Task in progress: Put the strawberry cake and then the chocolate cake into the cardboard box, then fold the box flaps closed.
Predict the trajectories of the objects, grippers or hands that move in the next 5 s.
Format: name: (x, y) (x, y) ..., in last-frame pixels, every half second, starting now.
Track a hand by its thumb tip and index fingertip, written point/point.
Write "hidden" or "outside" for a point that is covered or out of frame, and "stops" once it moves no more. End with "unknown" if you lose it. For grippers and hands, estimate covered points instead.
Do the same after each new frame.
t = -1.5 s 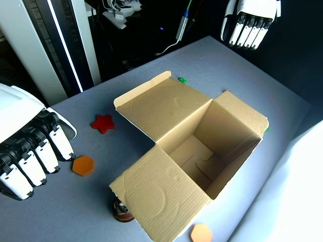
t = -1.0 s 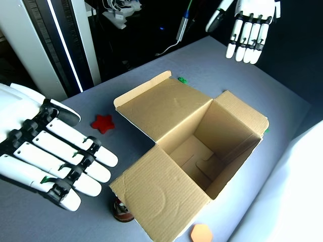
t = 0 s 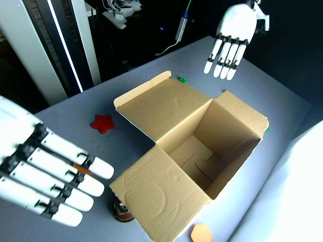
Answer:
right robot hand: (216, 53)/(206, 73) (218, 67)/(211, 84) (221, 82)/(217, 95) (223, 95)/(222, 106) (226, 103)/(227, 114) (228, 110)/(228, 119) (228, 111)/(229, 120) (229, 108)/(229, 117) (230, 104)/(229, 113) (240, 96)/(239, 106) (252, 87)/(252, 98)

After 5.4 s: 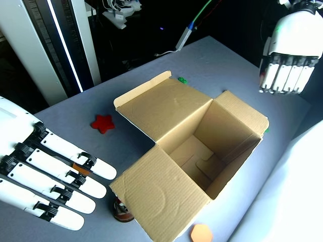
strawberry cake: (274, 78) (260, 92) (251, 101) hidden (215, 132) (187, 154) (180, 159) stops
chocolate cake: (124, 209) (124, 209) (124, 209) (124, 209) (124, 209) (124, 209) hidden hidden hidden hidden (99, 205)
left robot hand: (68, 160)/(115, 175) (62, 165)/(112, 195) (60, 173)/(109, 217) (63, 182)/(106, 231) (64, 184)/(108, 230) (81, 184)/(119, 234) (111, 183)/(135, 221) (118, 184)/(137, 216) (117, 186)/(134, 213) (116, 188)/(131, 211) (91, 193)/(107, 222)
right robot hand: (262, 80)/(262, 91) (246, 92)/(242, 105) (226, 107)/(218, 120) (207, 119)/(198, 135) (202, 123)/(191, 149) (210, 100)/(216, 149) (227, 80)/(244, 125) (223, 74)/(242, 112) (213, 69)/(233, 103) (204, 65)/(225, 95) (202, 69)/(224, 96)

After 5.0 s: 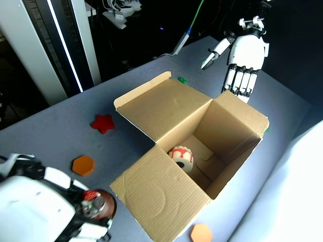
chocolate cake: (99, 205) (107, 204) hidden hidden hidden hidden (184, 171) stops
left robot hand: (91, 193)/(107, 222) (98, 187)/(126, 227) (174, 144)/(218, 160) (202, 124)/(241, 135) (192, 116)/(251, 145) (164, 129)/(248, 167) (98, 197)/(93, 241) (99, 196)/(105, 241) (100, 194)/(116, 241) (97, 190)/(121, 241) (106, 170)/(128, 214)
right robot hand: (202, 69)/(224, 96) (204, 69)/(226, 97) (202, 71)/(223, 98) (204, 72)/(227, 98) (207, 74)/(232, 99) (211, 74)/(241, 100) (222, 68)/(254, 100) (217, 75)/(246, 101) (212, 81)/(238, 102) (224, 78)/(256, 106) (213, 84)/(236, 119)

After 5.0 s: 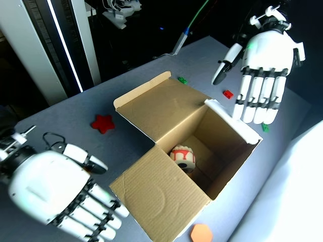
cardboard box: (190, 151) (192, 146) (193, 144) (193, 144) (193, 144) (193, 144) (193, 144) (194, 142) (204, 146) (205, 149) (205, 152)
left robot hand: (106, 170)/(128, 214) (126, 144)/(155, 192) (137, 128)/(169, 173) (144, 120)/(174, 156) (149, 113)/(178, 143) (140, 118)/(172, 173) (111, 116)/(140, 186) (105, 111)/(134, 183) (106, 109)/(133, 186) (106, 109)/(134, 184) (106, 109)/(135, 181)
right robot hand: (213, 84)/(236, 119) (204, 89)/(218, 125) (209, 89)/(223, 124) (224, 85)/(244, 117) (229, 80)/(251, 111) (197, 73)/(209, 97) (174, 70)/(183, 91) (167, 62)/(177, 84) (181, 53)/(190, 86) (193, 63)/(207, 99) (204, 73)/(224, 112)

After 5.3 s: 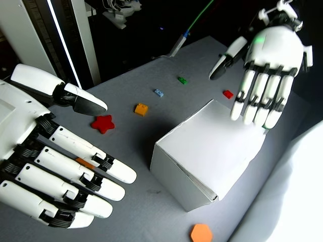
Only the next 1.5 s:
left robot hand: (106, 109)/(135, 179) (106, 110)/(124, 168) (105, 111)/(113, 157) (105, 112)/(103, 148)
right robot hand: (210, 79)/(234, 119) (202, 65)/(222, 98) (194, 51)/(210, 77) (187, 40)/(200, 60)

